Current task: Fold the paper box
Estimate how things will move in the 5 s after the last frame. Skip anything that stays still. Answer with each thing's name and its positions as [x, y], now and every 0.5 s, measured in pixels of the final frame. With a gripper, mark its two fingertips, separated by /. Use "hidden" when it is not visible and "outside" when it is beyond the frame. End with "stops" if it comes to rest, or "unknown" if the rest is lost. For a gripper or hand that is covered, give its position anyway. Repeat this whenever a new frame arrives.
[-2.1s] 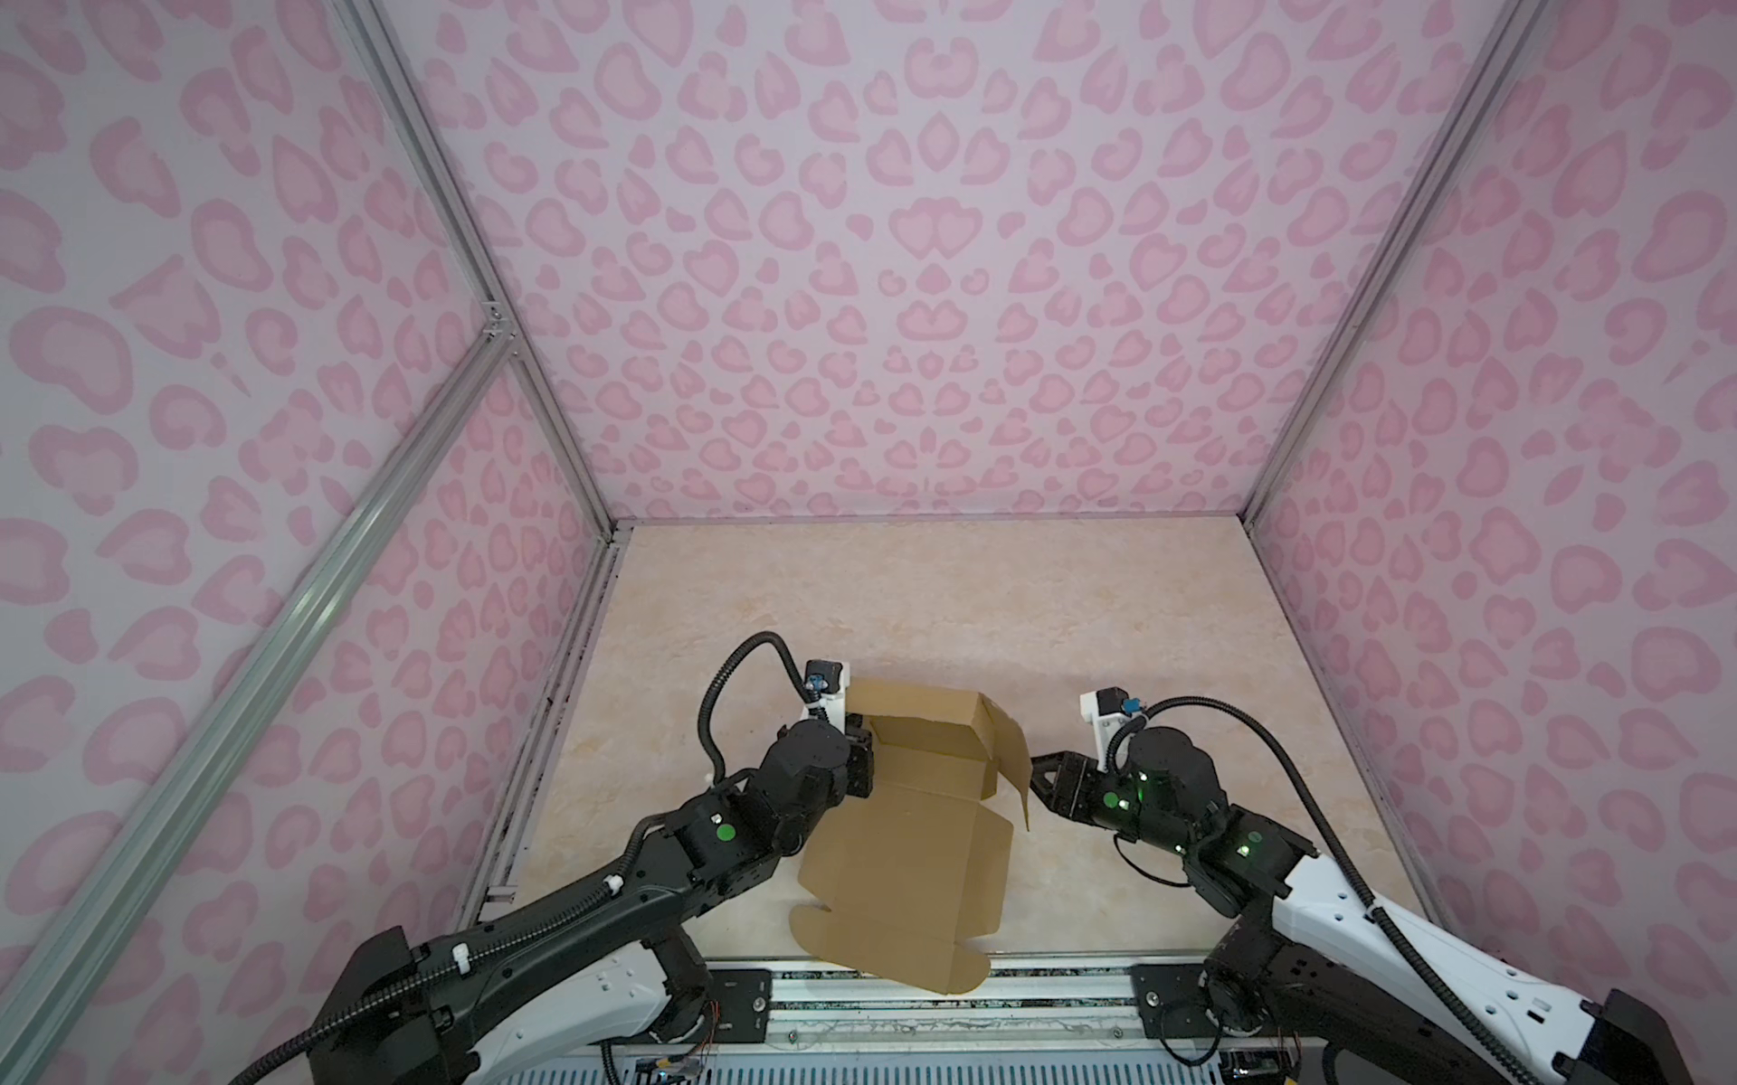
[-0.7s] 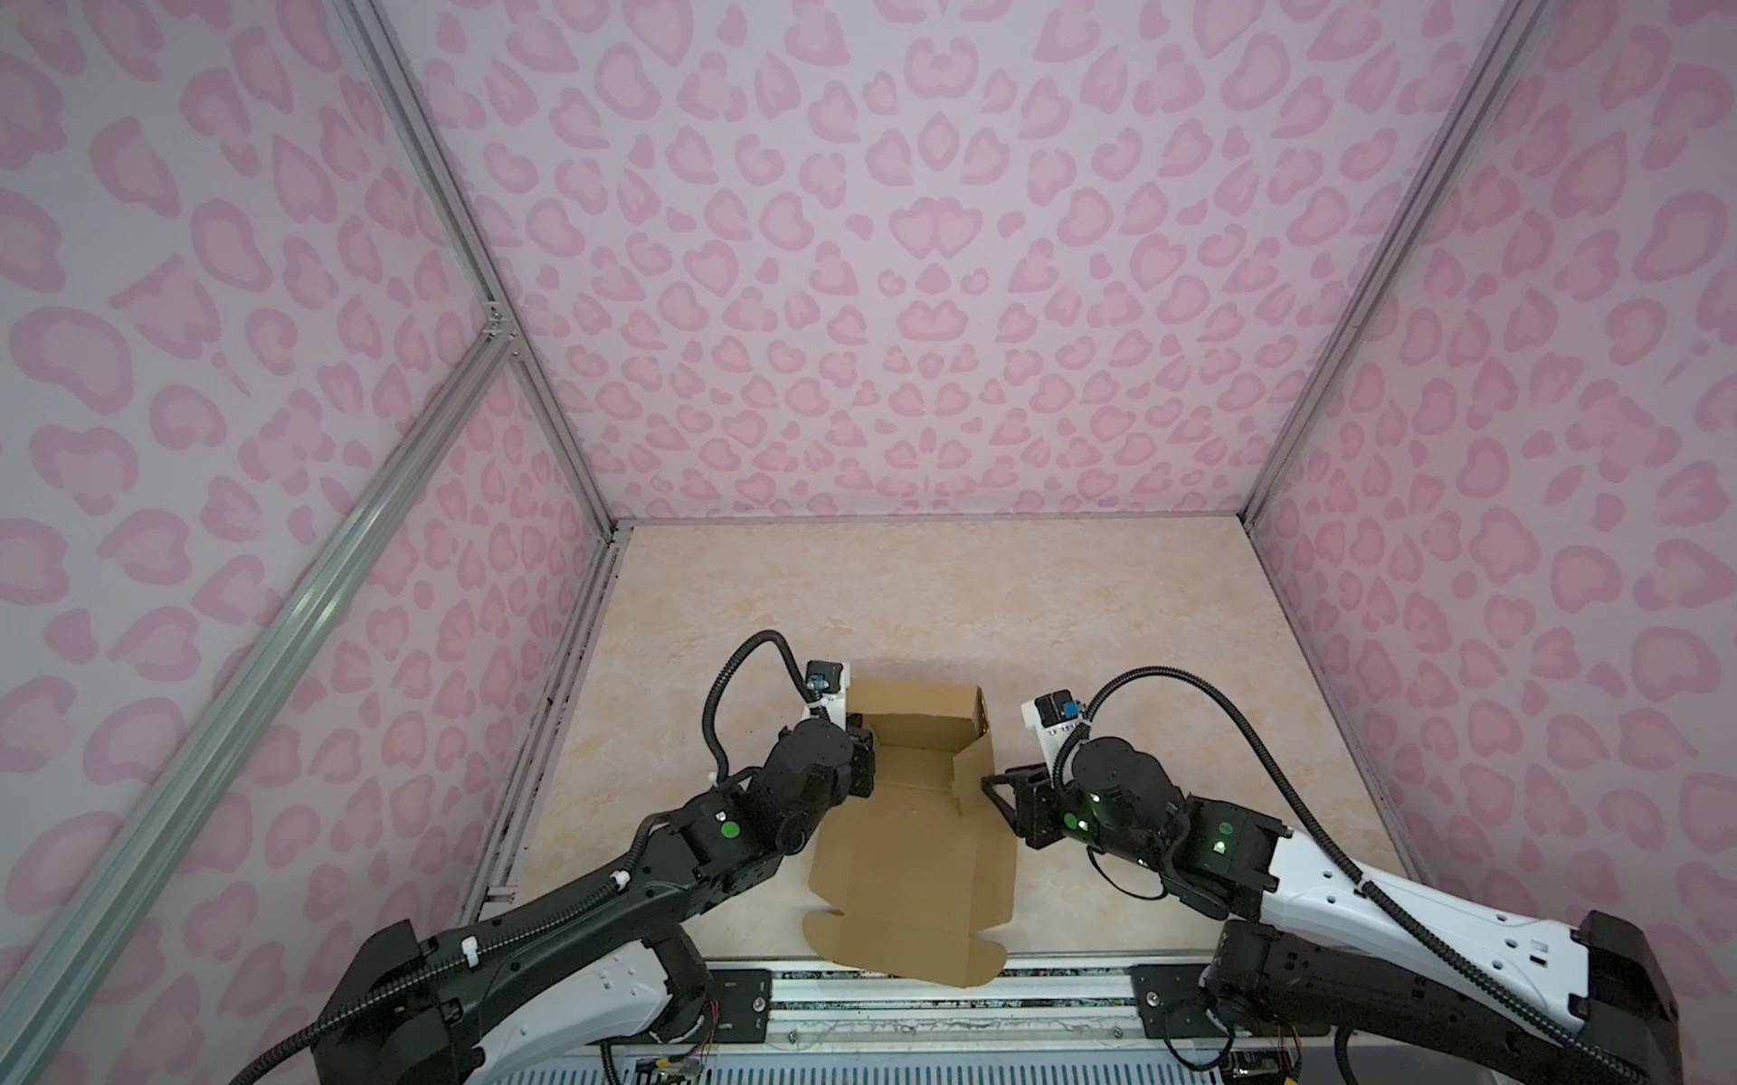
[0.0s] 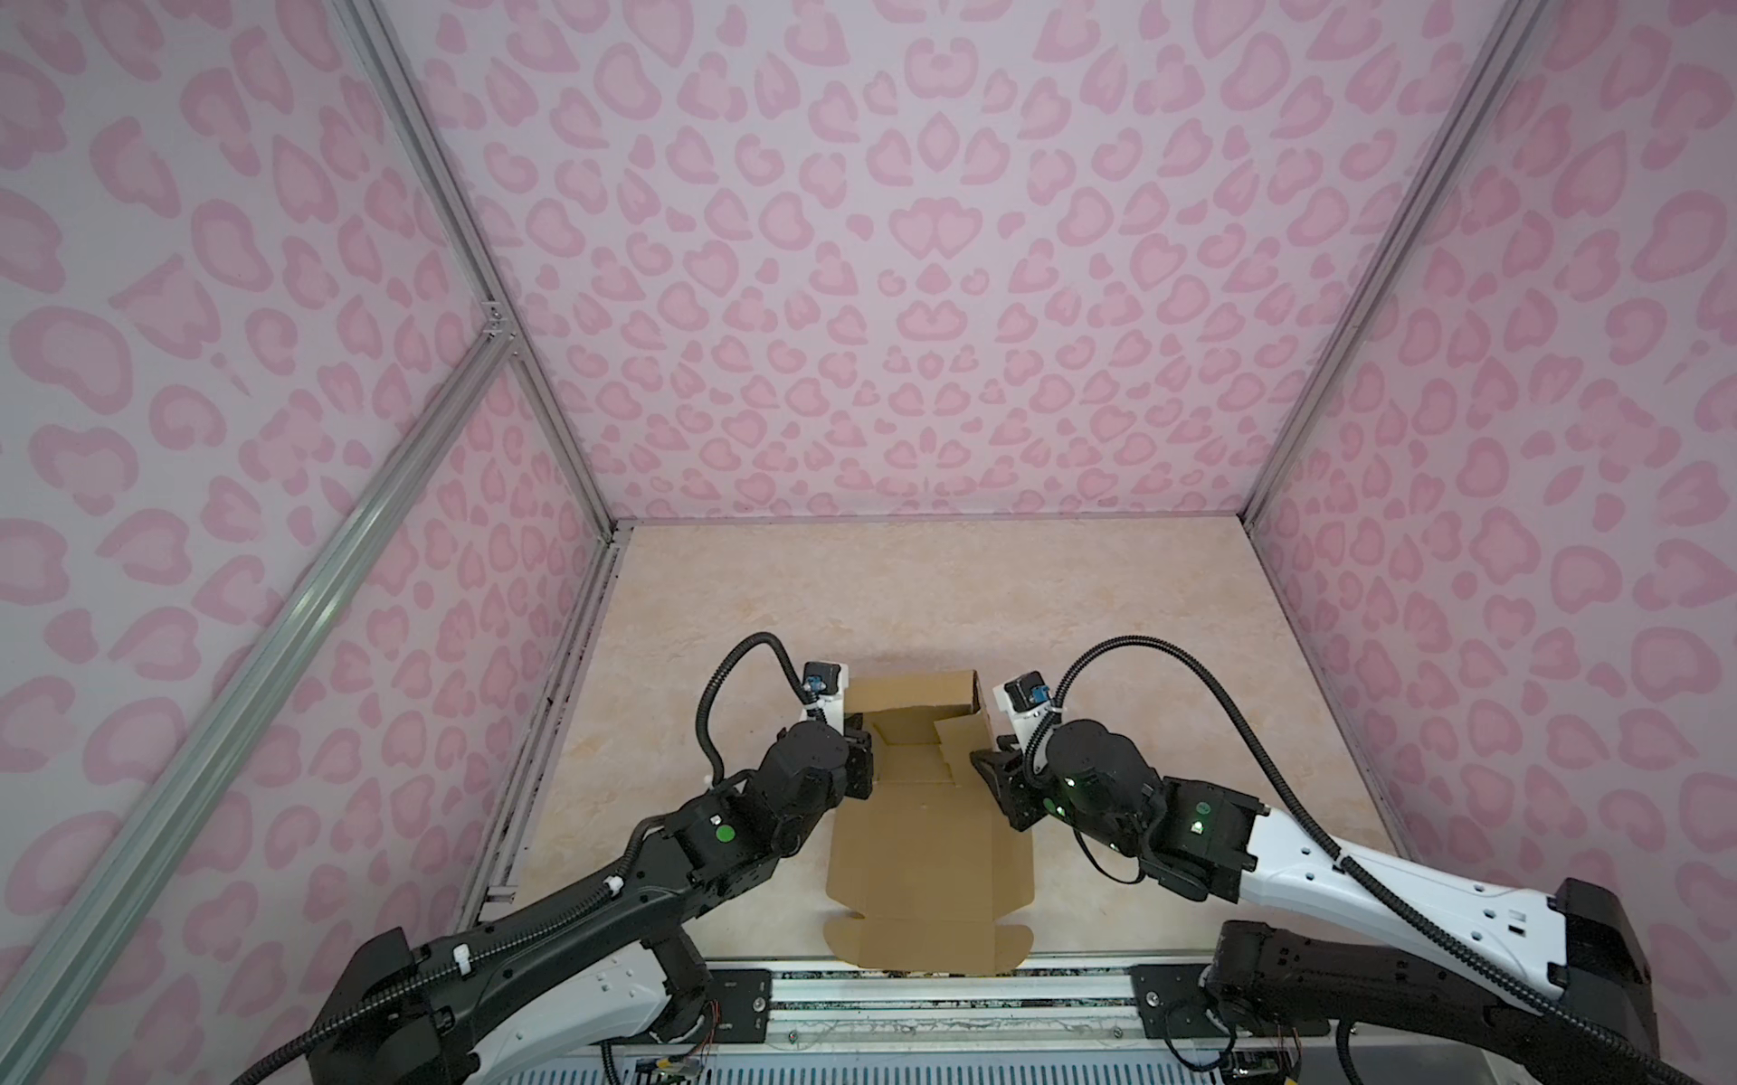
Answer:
brown cardboard box: [925, 819] [931, 816] [933, 820] [936, 822] [945, 818] [954, 814] [968, 812] [974, 809] stops
robot's left gripper: [859, 718]/[862, 718] [862, 721]/[865, 722] [870, 720]/[874, 721] [869, 721]/[874, 721] [878, 716]/[882, 716] [885, 712]/[889, 712] stops
robot's right gripper: [973, 755]/[997, 742] [974, 743]/[999, 730] [975, 732]/[996, 723] [981, 726]/[995, 721] [1003, 717]/[1005, 717] [1010, 710]/[1012, 710] [1020, 702]/[1022, 702] stops

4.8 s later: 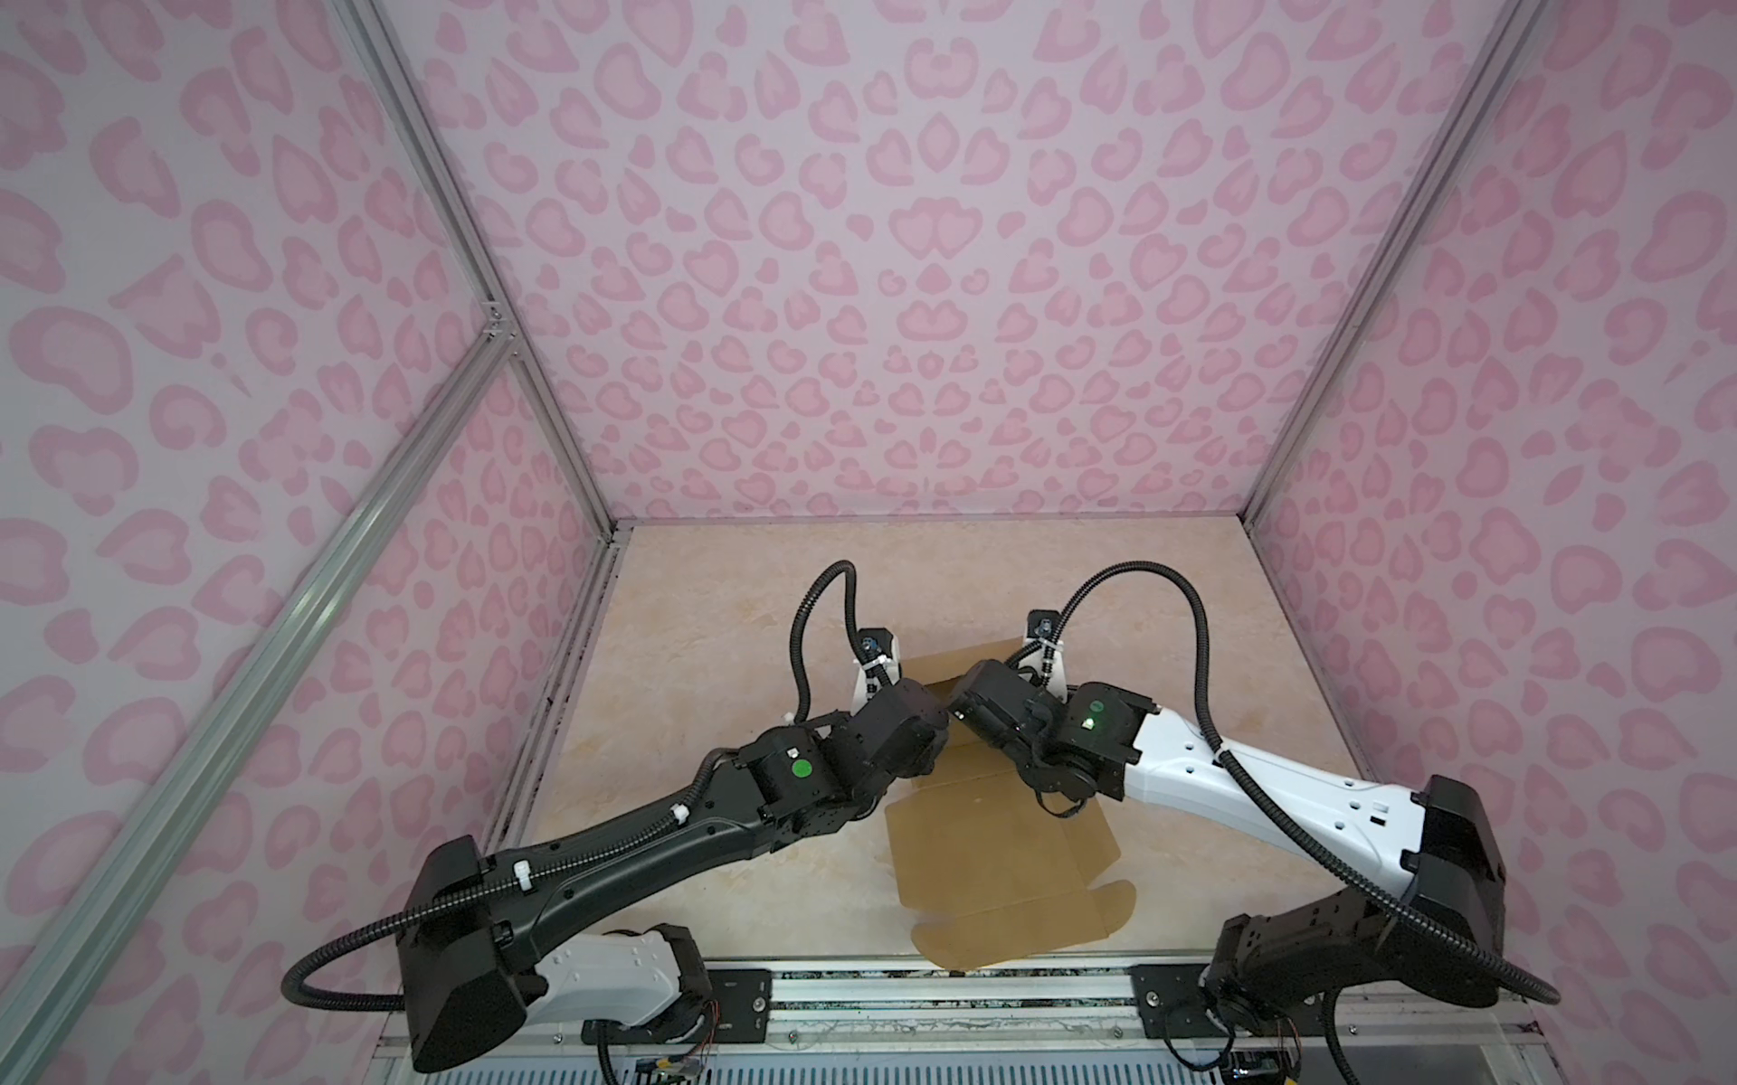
robot's left gripper: [902, 709]/[906, 709] [895, 709]/[900, 709] [891, 708]/[895, 708] [888, 709]/[894, 709] [875, 710]/[899, 710] [852, 733]/[892, 738] [854, 730]/[893, 741] [770, 719]/[839, 755] [787, 711]/[852, 759] [823, 708]/[882, 762] [843, 720]/[894, 773]

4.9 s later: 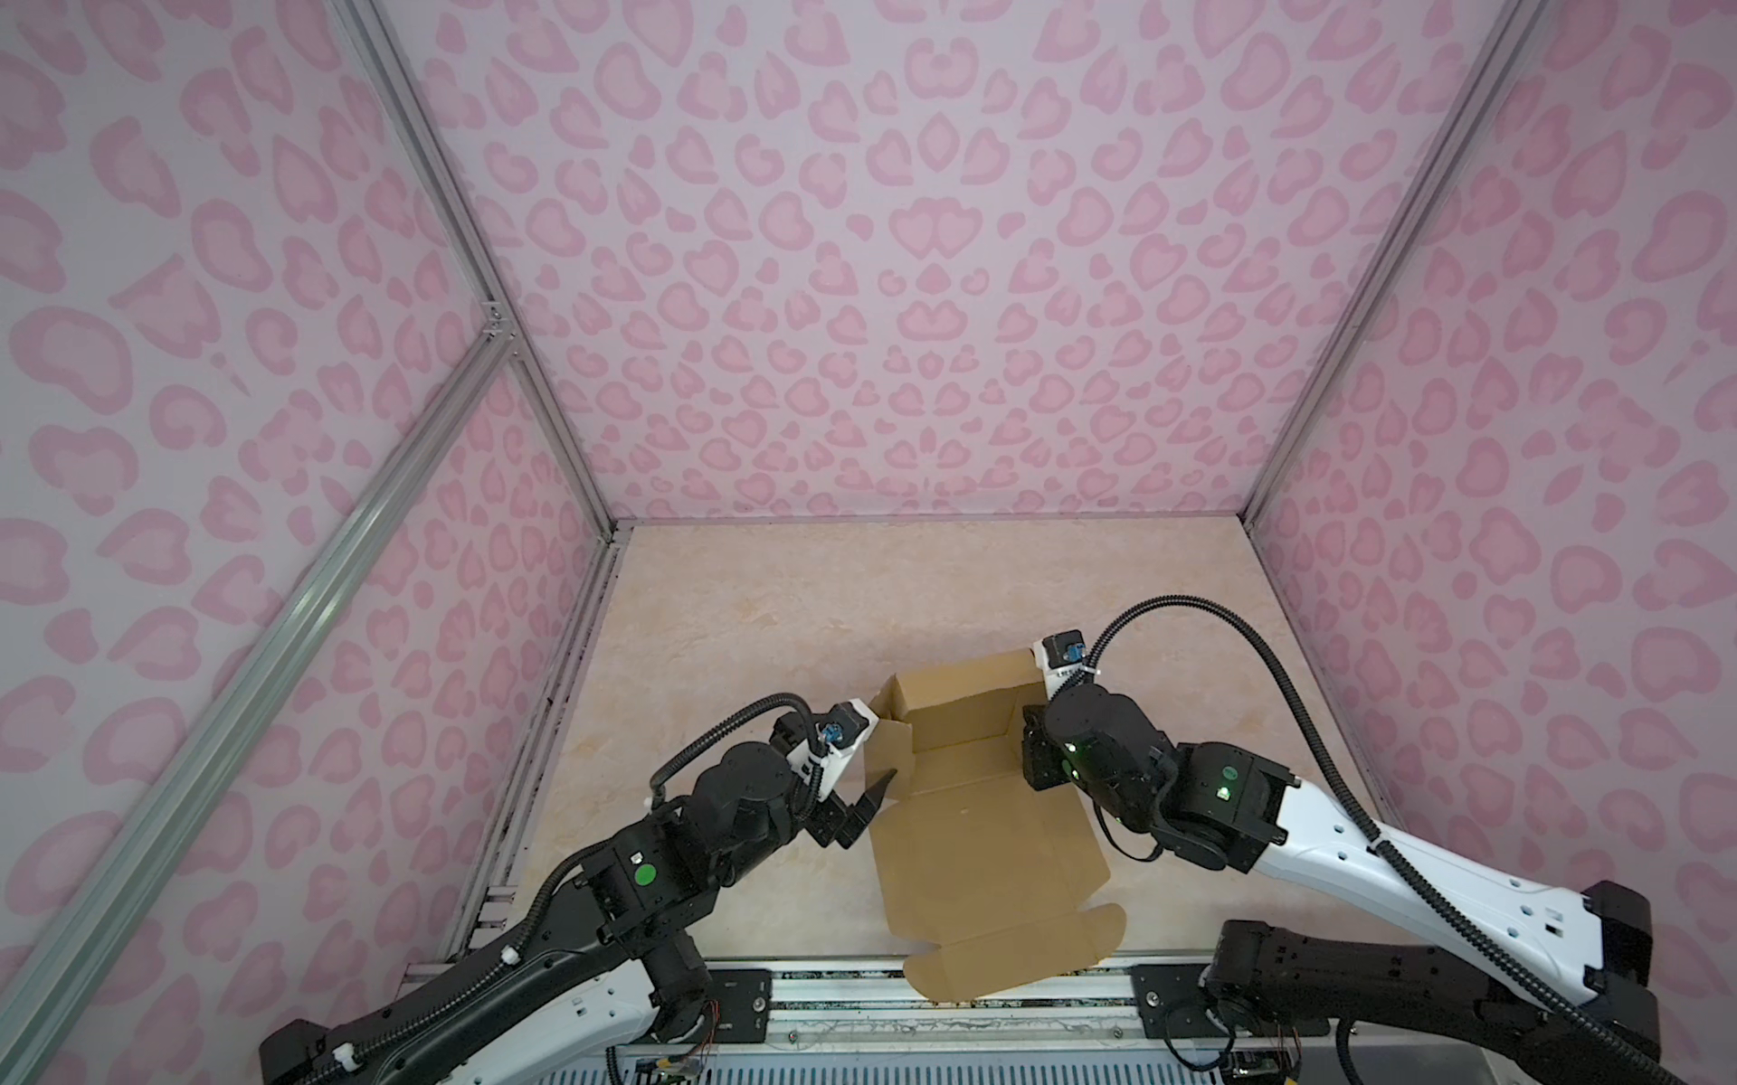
brown cardboard box: [980, 819] [971, 816] [967, 813] [957, 811] [944, 811] [935, 813] [912, 812] [895, 812] [880, 819] [865, 826] [848, 833]
robot's left gripper: [839, 717]/[892, 771] [848, 717]/[896, 765] [862, 717]/[897, 748] [870, 720]/[893, 738] [863, 722]/[881, 733] [862, 717]/[882, 729] [856, 711]/[865, 714] [849, 704]/[853, 705] [834, 709]/[838, 710] [819, 715]/[822, 716] [803, 721]/[806, 721]
robot's right gripper: [1027, 711]/[1028, 711] [1016, 710]/[1017, 710] [1018, 709]/[1020, 709] [1014, 711]/[1016, 710] [1005, 715]/[1006, 715] [996, 718]/[997, 718] [987, 723]/[989, 722] [976, 727]/[977, 726] [961, 733]/[962, 733] [944, 742]/[946, 741] [927, 755]/[929, 754]

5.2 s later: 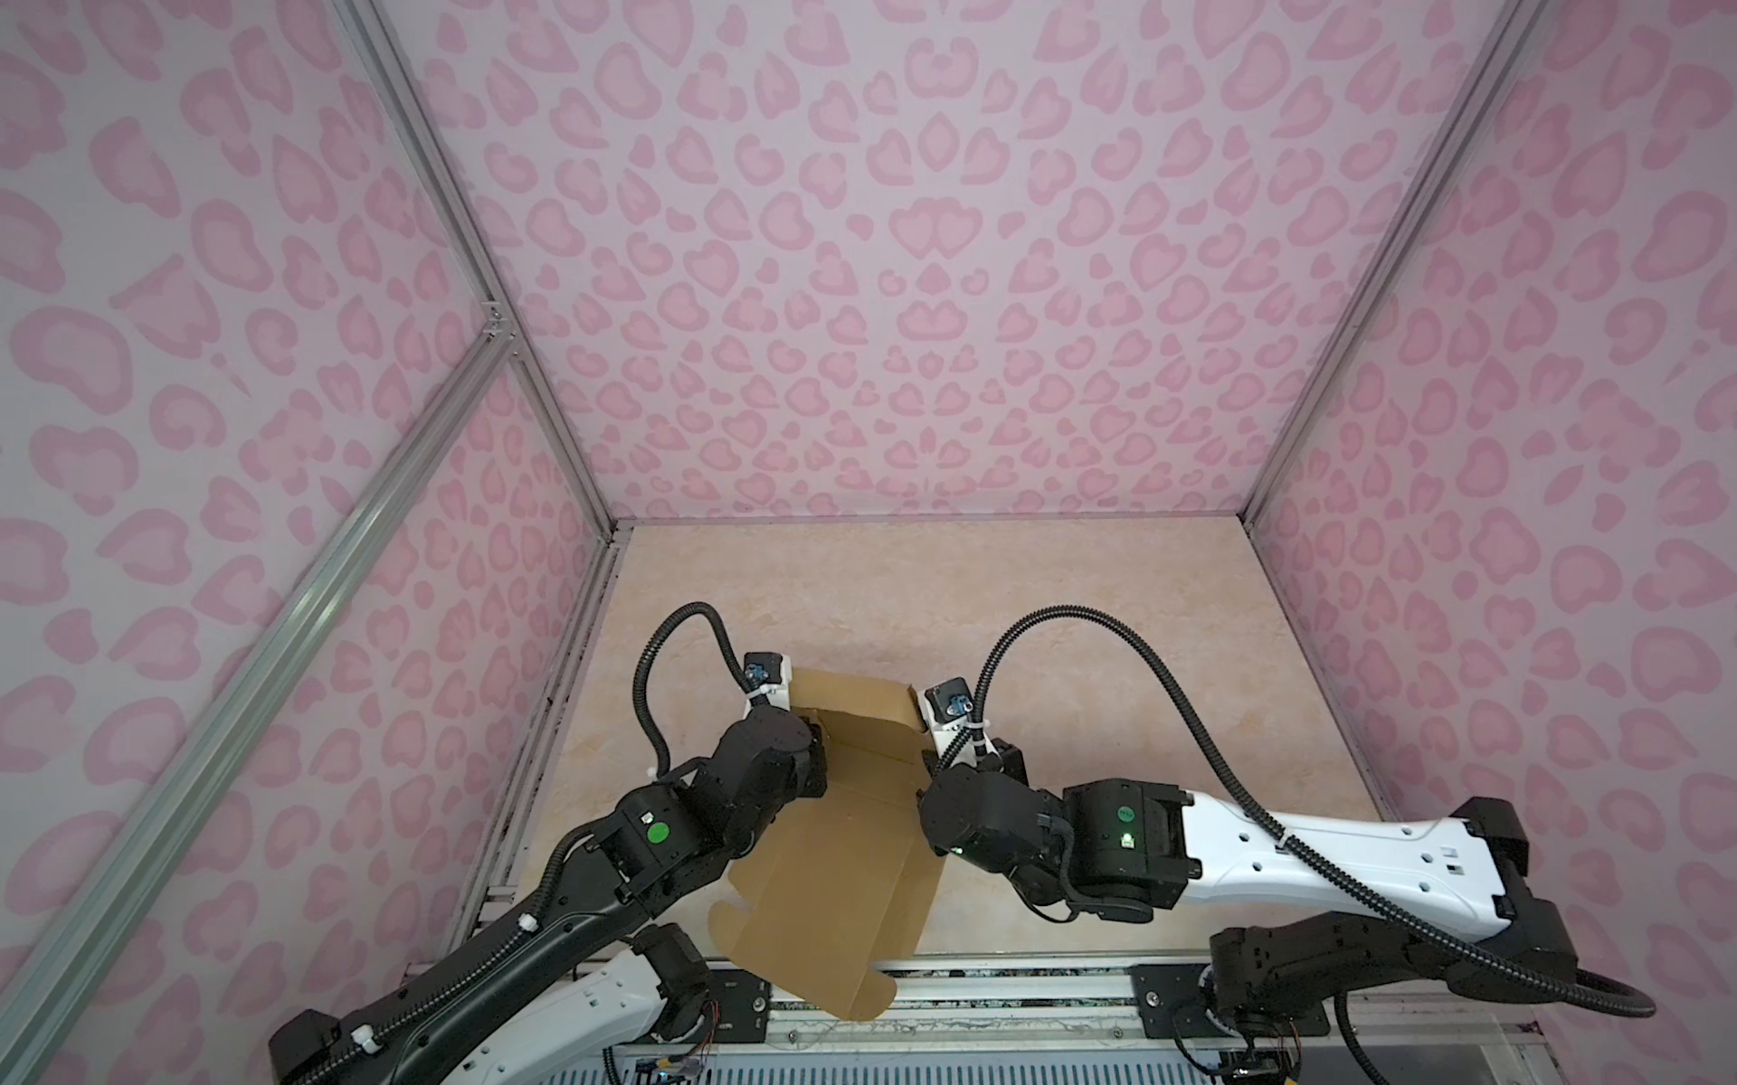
brown cardboard box: [841, 835] [855, 822] [857, 816] [852, 816] [855, 820] [859, 825] [865, 823] [883, 814] [895, 813] stops
robot's right gripper: [924, 757]/[926, 756] [917, 767]/[922, 764] [892, 765]/[901, 761] [1010, 704]/[1027, 700] [967, 748]/[984, 739] [941, 753]/[956, 742] [929, 749]/[945, 738] [936, 736]/[954, 726] [937, 730]/[957, 719] [943, 716]/[954, 711] [953, 703]/[954, 702]

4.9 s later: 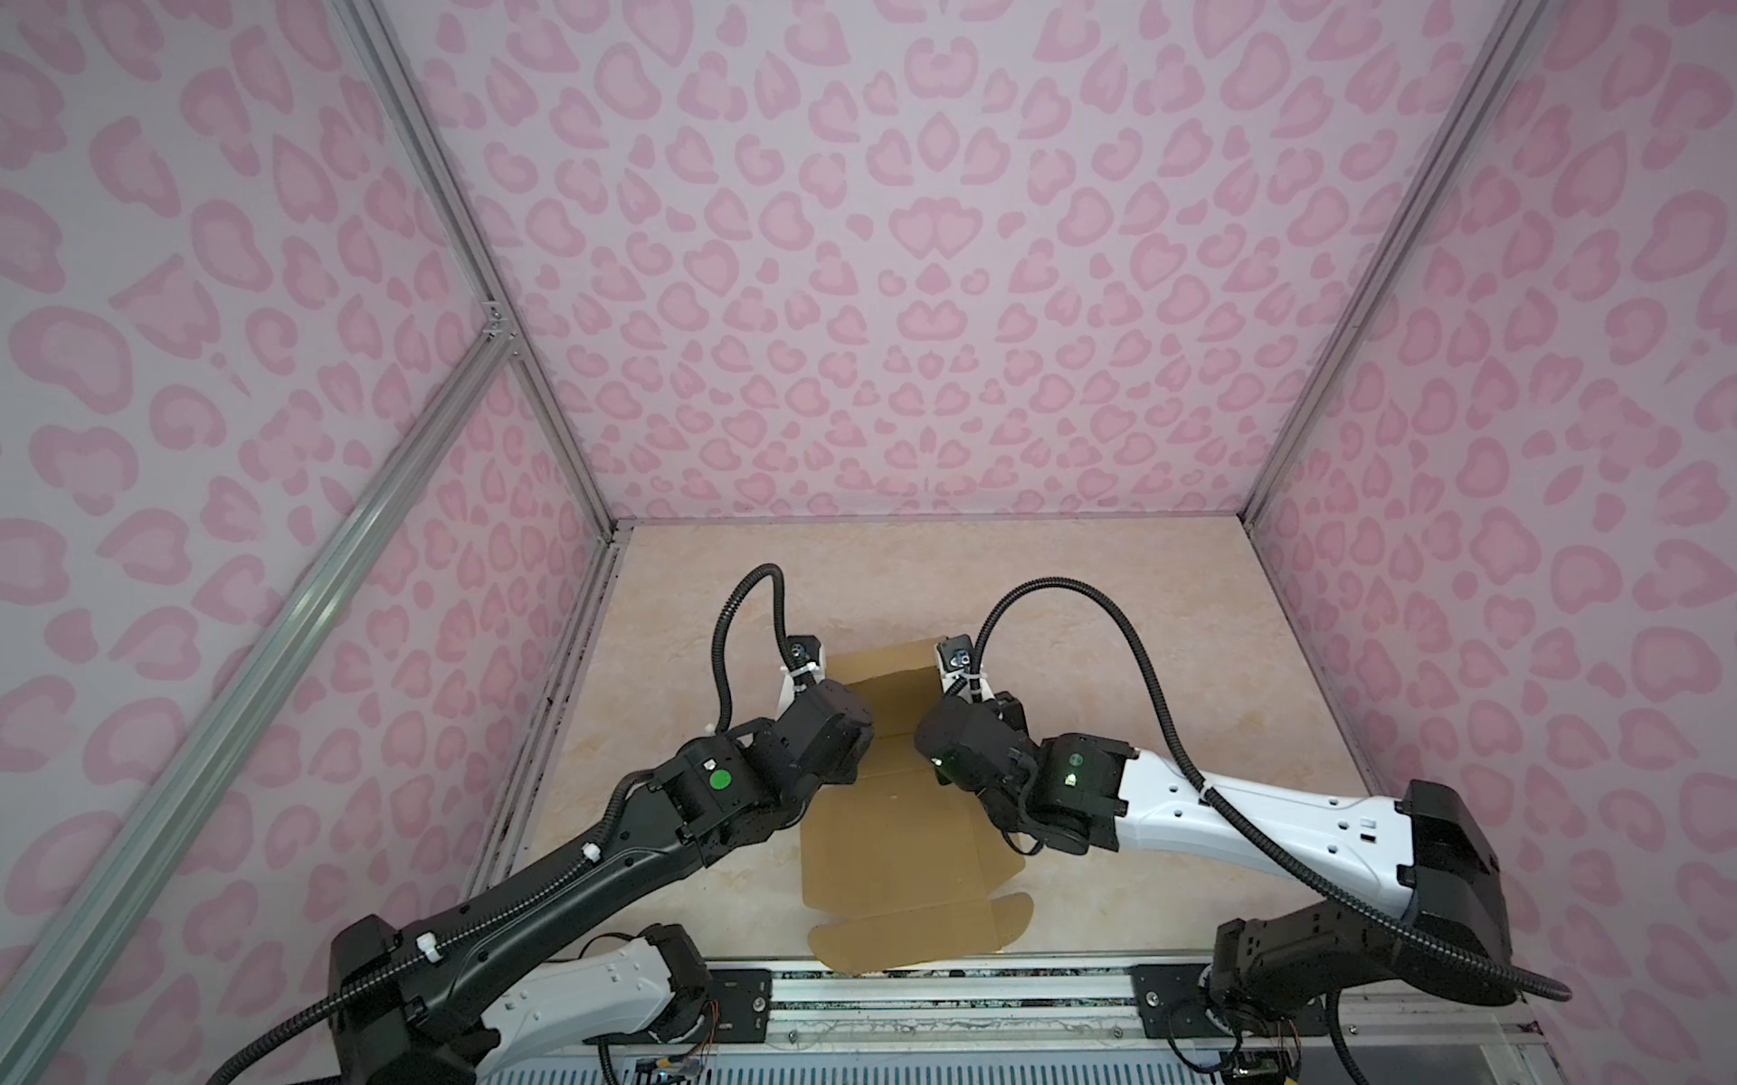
robot's right gripper: [951, 702]/[952, 701] [955, 703]/[956, 703] [954, 702]/[954, 702] [954, 701]/[955, 701] [957, 697]/[958, 697] [965, 700]/[966, 700] [958, 703]/[959, 703] [946, 710]/[967, 708] [936, 728]/[974, 722] [964, 733]/[1006, 727] [1005, 682]/[1048, 681]

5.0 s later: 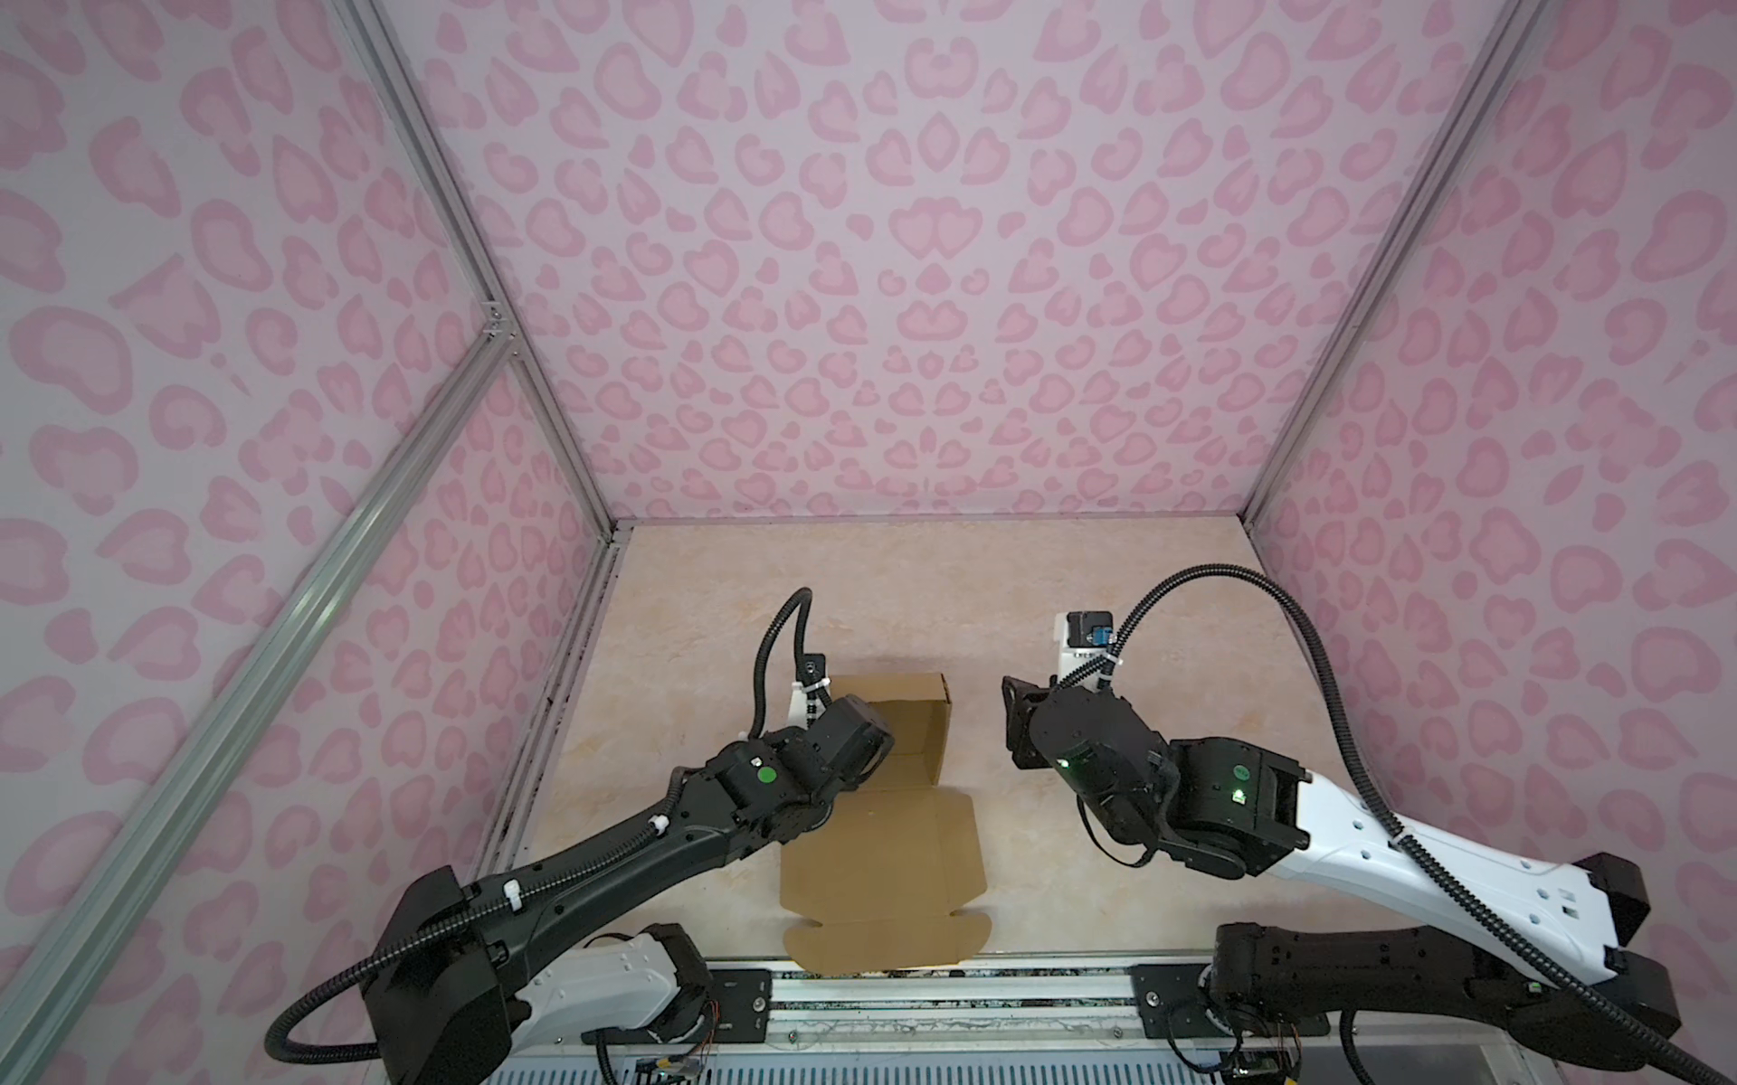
brown cardboard box: [882, 827] [901, 854] [904, 860] [893, 860] [893, 860] [893, 860] [893, 860] [905, 838] [919, 817] [930, 804] [931, 803]
robot's left gripper: [817, 734]/[821, 734] [848, 753]/[851, 754] [854, 758]/[860, 759] [852, 752]/[871, 754] [845, 741]/[878, 744] [785, 719]/[825, 716] [766, 725]/[806, 720] [768, 729]/[808, 724] [768, 734]/[808, 728] [766, 759]/[803, 748] [798, 806]/[832, 793]
robot's right gripper: [1005, 682]/[1048, 681] [1005, 699]/[1047, 696] [994, 709]/[1035, 705] [987, 712]/[1027, 708] [982, 720]/[1021, 715] [919, 770]/[955, 748] [892, 806]/[924, 778] [904, 783]/[935, 759] [926, 744]/[957, 728] [943, 739]/[975, 733] [989, 717]/[1026, 710]

